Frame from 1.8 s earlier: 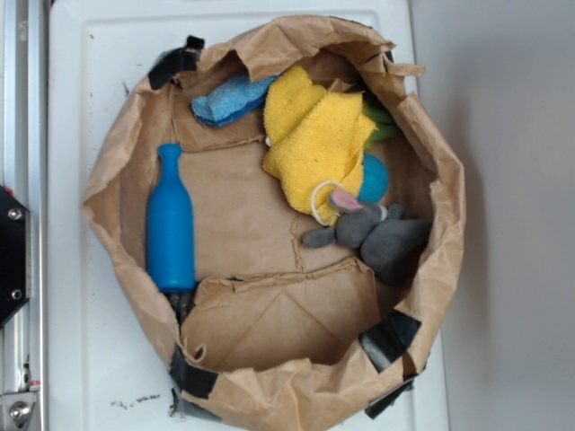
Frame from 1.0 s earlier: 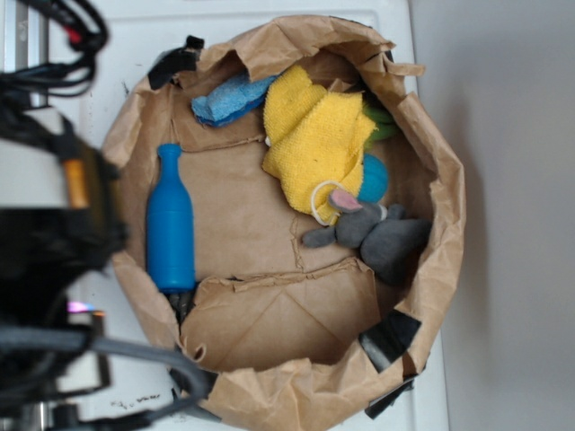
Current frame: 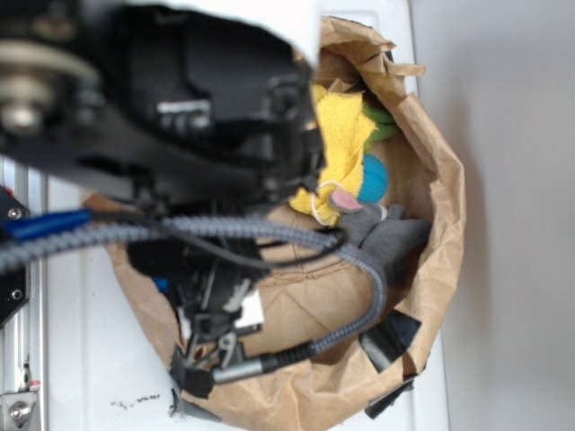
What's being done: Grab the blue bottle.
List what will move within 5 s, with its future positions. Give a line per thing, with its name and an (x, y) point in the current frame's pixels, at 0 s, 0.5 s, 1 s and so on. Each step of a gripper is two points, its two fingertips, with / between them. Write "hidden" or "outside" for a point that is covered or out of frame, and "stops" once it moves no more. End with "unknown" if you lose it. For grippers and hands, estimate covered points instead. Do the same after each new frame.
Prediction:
black robot gripper: (239, 287)/(214, 176) (222, 267)/(164, 180) (212, 255)/(135, 183) (221, 251)/(144, 182) (253, 221)/(176, 160) (287, 220)/(206, 170) (296, 239)/(213, 198) (279, 246)/(197, 205) (268, 250)/(186, 207) (264, 253)/(189, 215) (264, 243)/(197, 212)

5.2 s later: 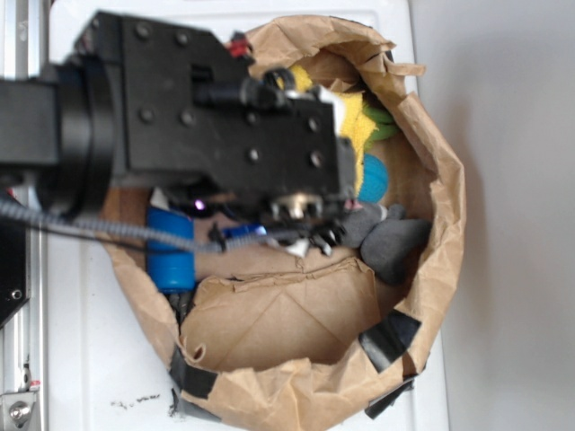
black robot gripper: (264, 232)/(199, 206) (239, 228)/(176, 195) (248, 232)/(182, 206) (256, 234)/(188, 212) (259, 233)/(192, 211) stops

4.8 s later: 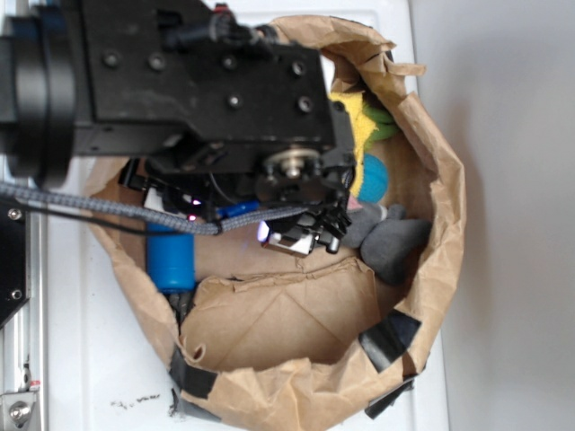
blue plastic bottle: (170, 224) (170, 224) (170, 224) (170, 224) (168, 224) (165, 224) (173, 230) (185, 237) (193, 237) (200, 235) (215, 249)
black robot gripper: (262, 232)/(195, 210) (261, 234)/(194, 211) (255, 245)/(191, 215) (233, 248)/(170, 215) (219, 240)/(159, 205) (205, 238)/(149, 201) (207, 240)/(155, 208) (213, 243)/(167, 217) (217, 242)/(174, 219) (224, 241)/(180, 214) (237, 262)/(192, 221)

